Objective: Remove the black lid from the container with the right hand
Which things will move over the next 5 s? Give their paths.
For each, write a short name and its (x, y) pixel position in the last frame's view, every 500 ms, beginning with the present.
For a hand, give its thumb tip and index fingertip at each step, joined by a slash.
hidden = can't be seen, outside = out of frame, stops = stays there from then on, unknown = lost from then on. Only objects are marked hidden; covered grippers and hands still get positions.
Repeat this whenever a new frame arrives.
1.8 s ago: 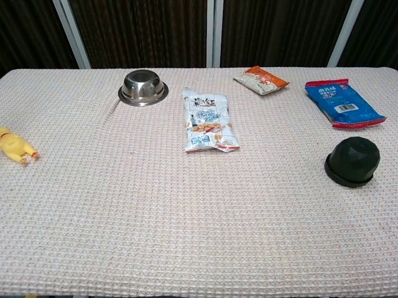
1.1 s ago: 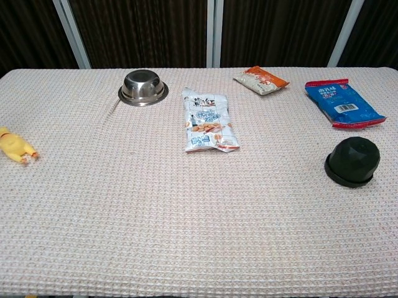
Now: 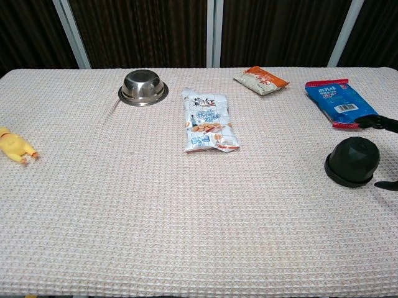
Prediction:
black faceted cup lid: (354, 160) (354, 160) (353, 159) (353, 158) (354, 157) (356, 148) (371, 73) (375, 80) hidden (371, 116) (315, 110)
black round dice tray: (348, 168) (348, 168) (348, 168) (348, 168) (348, 167) (350, 158) (365, 83) (370, 91) hidden (366, 127) (311, 122)
right robot hand: (374, 184)/(354, 121) (363, 182)/(345, 122) (356, 185)/(336, 126) (354, 185)/(333, 126) (353, 184)/(333, 125) (355, 175)/(335, 117) (370, 103)/(353, 45) (375, 110)/(356, 63) outside (372, 145)/(349, 104) (317, 138)/(296, 96)

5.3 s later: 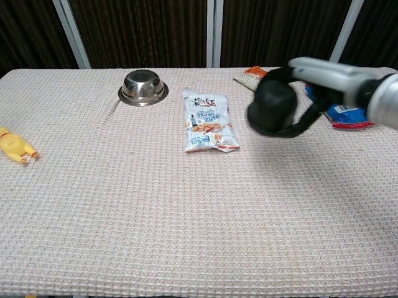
black faceted cup lid: (274, 106) (295, 104) (372, 81) (291, 105) (378, 107) (335, 133) (339, 143) (339, 153) (339, 153) (340, 152) (338, 137)
black round dice tray: (270, 117) (292, 115) (368, 93) (288, 116) (375, 118) (330, 142) (335, 152) (335, 163) stops
right robot hand: (275, 133)/(257, 91) (297, 130)/(279, 90) (375, 109)/(355, 69) (293, 131)/(273, 92) (381, 133)/(360, 96) (337, 158)/(314, 121) (341, 168)/(319, 132) (344, 178)/(315, 125) (348, 174)/(319, 114) (343, 166)/(319, 106) (342, 150)/(321, 85)

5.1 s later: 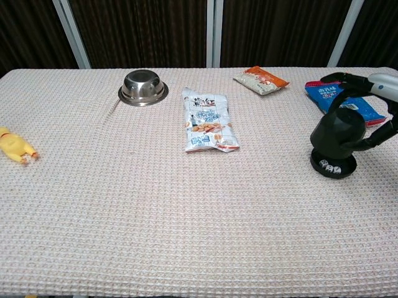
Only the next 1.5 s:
black faceted cup lid: (338, 133) (384, 128) (397, 148) (393, 156)
right robot hand: (341, 146)/(321, 80) (389, 140)/(374, 72) (397, 156)/(396, 89) outside

